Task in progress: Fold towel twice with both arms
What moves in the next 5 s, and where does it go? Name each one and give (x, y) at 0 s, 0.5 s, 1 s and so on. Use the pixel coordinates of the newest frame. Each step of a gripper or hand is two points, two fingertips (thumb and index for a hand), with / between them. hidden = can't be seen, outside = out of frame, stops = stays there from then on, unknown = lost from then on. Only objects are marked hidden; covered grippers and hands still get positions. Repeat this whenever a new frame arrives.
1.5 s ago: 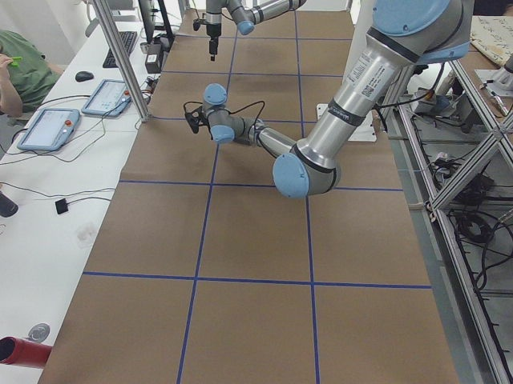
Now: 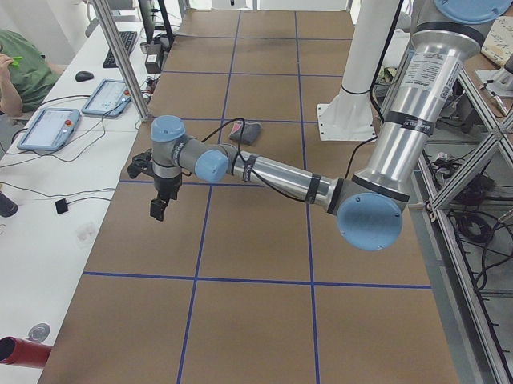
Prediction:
person's hand: (12, 60)/(10, 63) (12, 59)/(10, 63) (11, 59)/(9, 62) (8, 58)/(7, 62) (7, 57)/(5, 61) (4, 52)/(3, 56) (2, 46)/(1, 50) outside outside (2, 48)/(3, 63) (2, 48)/(2, 64)
robot's left gripper: (160, 219)/(173, 200) (185, 252)/(198, 231) (203, 258)/(212, 233) (213, 272)/(224, 246) (224, 282)/(233, 254) (225, 276)/(233, 248) stops
robot's right gripper: (234, 5)/outside (246, 3)/outside (250, 3)/outside (251, 2)/outside stops

